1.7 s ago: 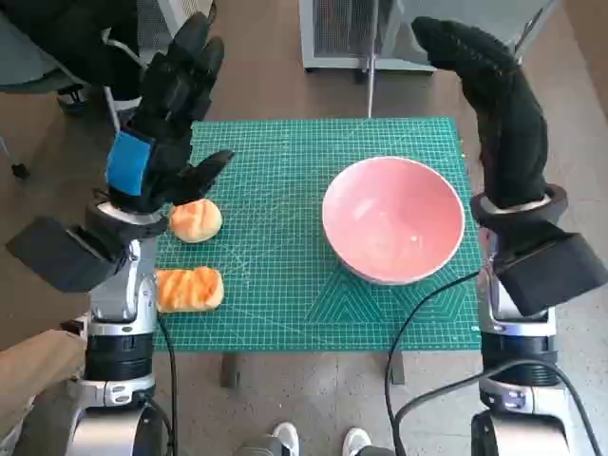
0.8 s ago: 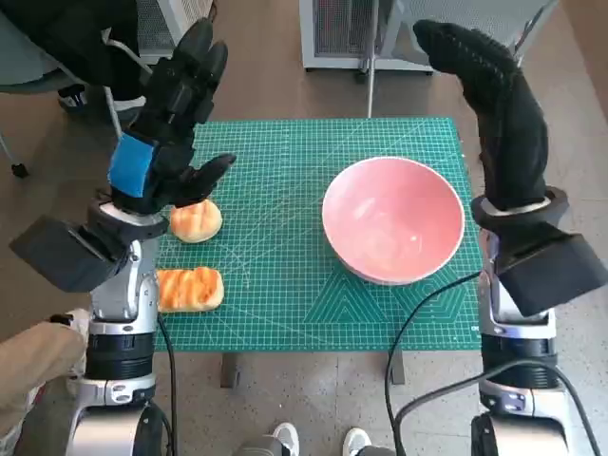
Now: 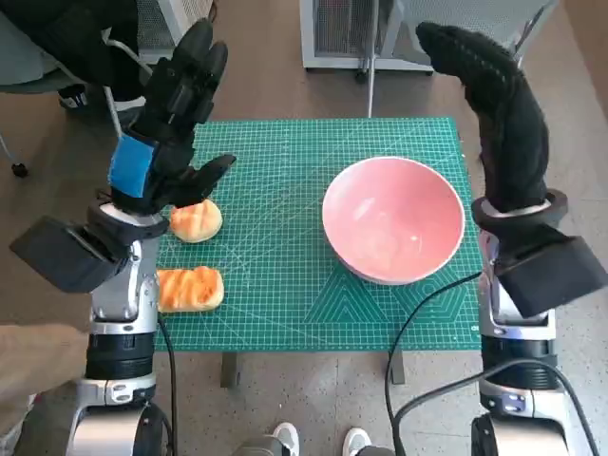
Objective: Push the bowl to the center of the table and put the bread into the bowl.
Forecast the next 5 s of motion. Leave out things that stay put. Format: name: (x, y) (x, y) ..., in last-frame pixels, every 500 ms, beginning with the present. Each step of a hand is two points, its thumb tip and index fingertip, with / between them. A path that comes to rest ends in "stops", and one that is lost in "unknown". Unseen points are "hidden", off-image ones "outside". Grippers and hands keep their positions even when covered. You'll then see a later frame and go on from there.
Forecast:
right robot hand: (518, 68)/(421, 28) (527, 74)/(435, 35) (537, 80)/(449, 41) (542, 82)/(459, 48) (544, 81)/(467, 56) (545, 81)/(474, 62) (543, 83)/(476, 66) (542, 89)/(480, 75) (542, 98)/(488, 90) (541, 108)/(494, 104) (539, 114)/(496, 112)

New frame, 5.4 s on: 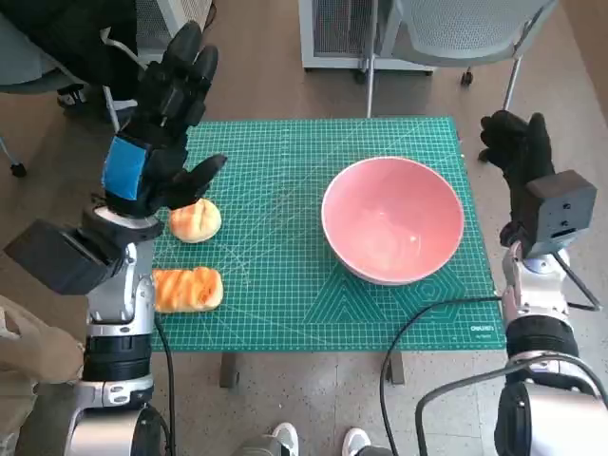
pink bowl: (393, 221) (393, 221) (393, 221) (393, 221) (393, 221) (393, 221) (393, 221) (393, 221) (392, 222) (385, 225) (371, 230)
left robot hand: (224, 157)/(212, 48) (222, 163)/(211, 51) (219, 166)/(210, 55) (219, 168)/(209, 57) (216, 169)/(206, 59) (213, 170)/(203, 61) (211, 172)/(200, 62) (209, 173)/(197, 63) (207, 177)/(194, 66) (204, 178)/(192, 69) (201, 181)/(189, 71)
right robot hand: (538, 115)/(495, 114) (534, 120)/(494, 119) (527, 129)/(490, 130) (523, 138)/(488, 140) (515, 145)/(482, 148) (506, 148)/(475, 153) (498, 150)/(468, 157) (490, 153)/(461, 161) (484, 161)/(454, 168) (468, 166)/(439, 173) (450, 169)/(421, 175)

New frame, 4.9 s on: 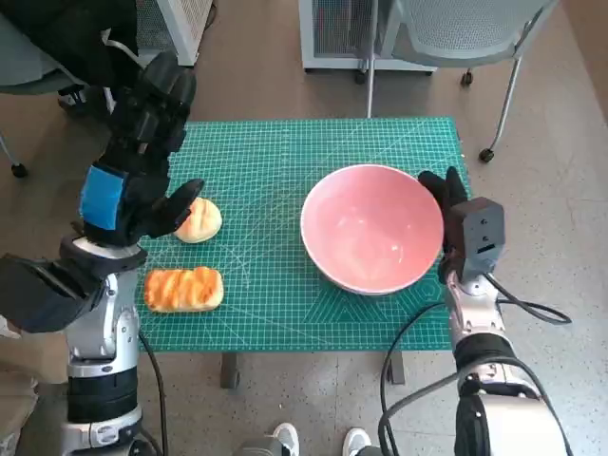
pink bowl: (372, 230) (365, 232) (357, 235) (349, 236) (342, 237) (332, 237) (320, 237) (304, 239) (301, 240) stops
left robot hand: (201, 181)/(190, 71) (198, 181)/(185, 72) (196, 180)/(181, 72) (195, 179)/(180, 71) (195, 179)/(180, 71) (193, 181)/(176, 74) (188, 182)/(171, 77) (177, 185)/(155, 83) (173, 188)/(149, 86) stops
right robot hand: (452, 169)/(423, 175) (441, 170)/(413, 176) (431, 169)/(404, 176) (422, 165)/(395, 173) (415, 162)/(388, 170) (405, 153)/(377, 162) (389, 146)/(364, 156) (365, 141)/(342, 150) (360, 140)/(338, 150) (355, 136)/(334, 147) (359, 129)/(337, 141)

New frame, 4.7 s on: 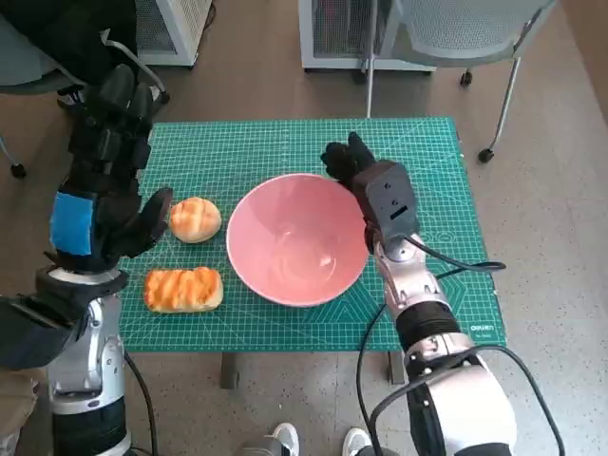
left robot hand: (170, 189)/(145, 86) (169, 189)/(145, 86) (173, 186)/(149, 85) (183, 179)/(161, 81) (191, 178)/(170, 80) (199, 174)/(181, 74) (200, 175)/(185, 71) (200, 174)/(184, 71) (198, 174)/(181, 70) (196, 174)/(178, 69) (194, 175)/(175, 67)
right robot hand: (353, 134)/(333, 145) (363, 126)/(340, 137) (382, 107)/(352, 117) (421, 77)/(375, 76) (461, 65)/(397, 41) (498, 65)/(421, 28) (511, 65)/(427, 26) (516, 65)/(427, 22) (515, 67)/(424, 23) (511, 71)/(417, 27) (506, 75)/(411, 31)

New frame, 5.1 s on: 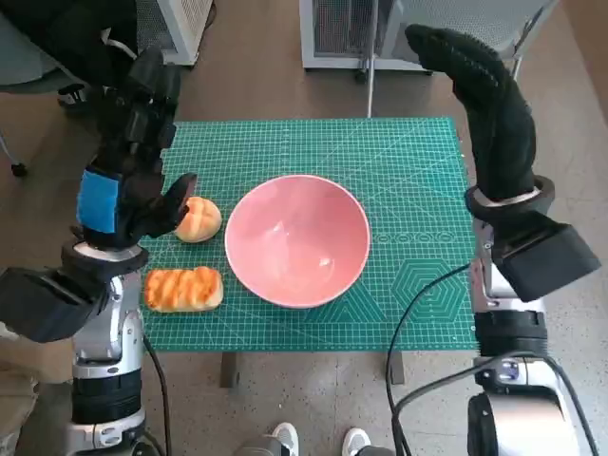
left robot hand: (194, 175)/(174, 66) (195, 196)/(148, 61) (193, 236)/(161, 101) (186, 290)/(172, 167) (186, 310)/(178, 197) (190, 323)/(188, 219) (196, 325)/(197, 230) (202, 320)/(204, 232) (211, 315)/(214, 234) (215, 312)/(219, 236) (217, 305)/(221, 242)
right robot hand: (505, 76)/(409, 31) (510, 89)/(408, 43) (512, 92)/(406, 45) (511, 93)/(404, 46) (507, 94)/(401, 49) (508, 93)/(402, 50) (511, 91)/(403, 51) (511, 92)/(403, 52) (511, 94)/(403, 54) (514, 93)/(405, 52) (517, 92)/(406, 50)

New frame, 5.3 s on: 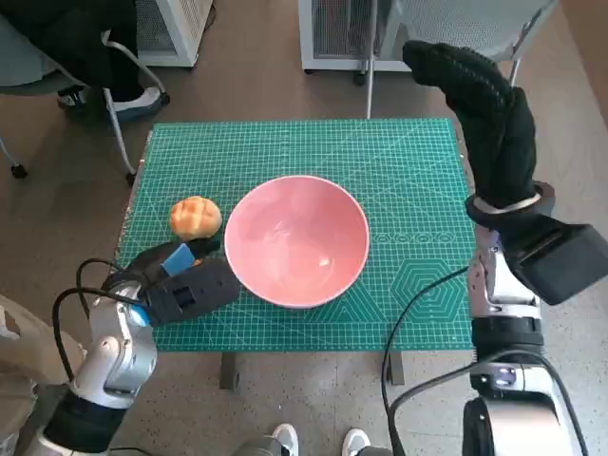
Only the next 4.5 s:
oblong bread roll: (185, 284) (185, 283) (185, 283) (183, 278) (178, 265) (175, 246) (177, 225) (195, 203) (244, 178) (283, 163)
left robot hand: (215, 301)/(219, 244) (212, 300)/(215, 254) (211, 300)/(215, 256) (209, 296)/(217, 256) (204, 285)/(219, 246) (202, 269)/(220, 225) (204, 249)/(225, 203) (220, 228)/(243, 181) (265, 204)/(293, 162) (303, 191)/(333, 152)
right robot hand: (519, 89)/(407, 48) (519, 90)/(407, 48) (519, 89)/(407, 48) (519, 89)/(407, 48) (519, 88)/(407, 47) (519, 89)/(407, 48) (518, 89)/(406, 48) (518, 91)/(406, 49) (526, 91)/(414, 47) (534, 85)/(422, 42)

